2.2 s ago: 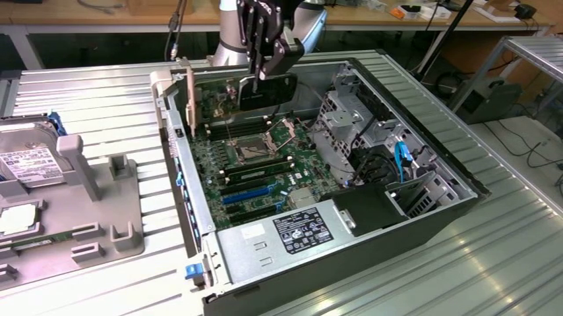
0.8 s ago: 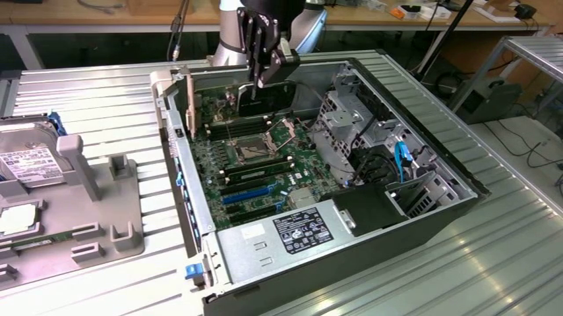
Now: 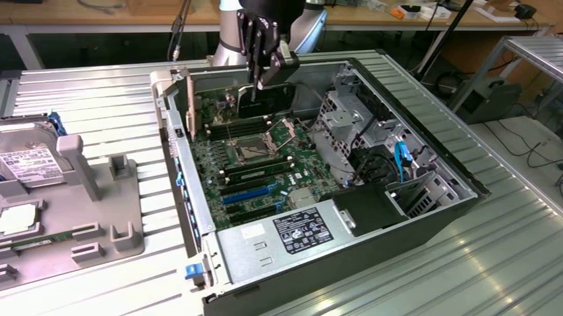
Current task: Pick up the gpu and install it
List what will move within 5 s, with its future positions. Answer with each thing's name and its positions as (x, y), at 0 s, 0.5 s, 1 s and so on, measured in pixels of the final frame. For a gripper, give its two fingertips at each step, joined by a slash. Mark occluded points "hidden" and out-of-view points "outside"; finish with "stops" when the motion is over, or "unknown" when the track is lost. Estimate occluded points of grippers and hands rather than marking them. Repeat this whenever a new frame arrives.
graphics card with black heatsink: (242, 105) (241, 107) (241, 109) (241, 110) (241, 112) (241, 113) (241, 114) (242, 115) stops
gripper: (253, 89)/(257, 97) (253, 90)/(257, 98) (253, 92)/(257, 99) (253, 93)/(257, 101) (252, 95)/(257, 102) (252, 96)/(257, 103) (252, 97)/(257, 105) (253, 98)/(257, 106) stops

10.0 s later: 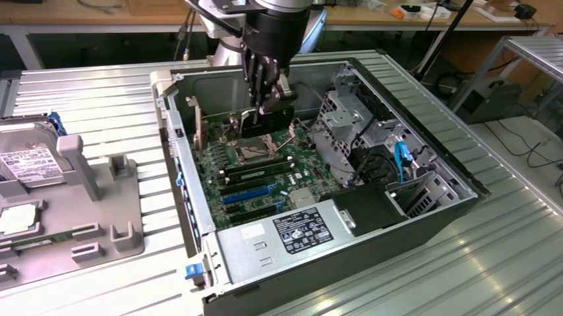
graphics card with black heatsink: (245, 128) (245, 129) (245, 130) (245, 131) (245, 131) (245, 132) (245, 136) (247, 140) (248, 144) (249, 147) (250, 149)
gripper: (255, 112)/(259, 119) (255, 113)/(259, 120) (255, 114)/(259, 121) (255, 114)/(259, 121) (255, 114)/(259, 121) (254, 116)/(259, 123) (255, 119)/(259, 126) (257, 123)/(262, 131) (260, 129)/(264, 137) (261, 132)/(265, 140) (261, 134)/(265, 142)

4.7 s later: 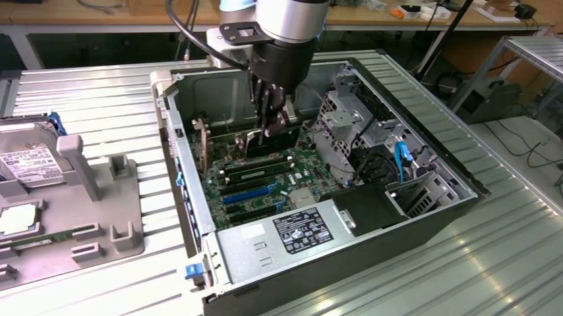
graphics card with black heatsink: (250, 148) (250, 150) (251, 152) (252, 154) (252, 157) (252, 161) (252, 165) (252, 169) stops
gripper: (261, 133)/(265, 141) (262, 135)/(265, 142) (263, 138)/(266, 145) (263, 138)/(266, 146) (263, 138)/(266, 146) (263, 145)/(267, 153) (263, 150)/(266, 158) (262, 155)/(266, 163) stops

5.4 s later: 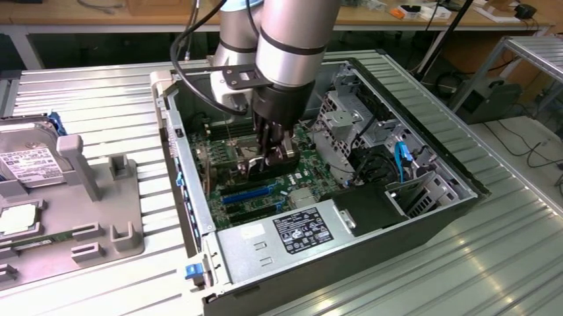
graphics card with black heatsink: (252, 173) (251, 176) (248, 180) (246, 181) (244, 183) stops
gripper: (262, 158)/(266, 166) (262, 162)/(265, 170) (258, 167)/(262, 175) (256, 169)/(259, 177) (254, 170)/(257, 178) (253, 171)/(256, 179) (253, 172)/(256, 180) stops

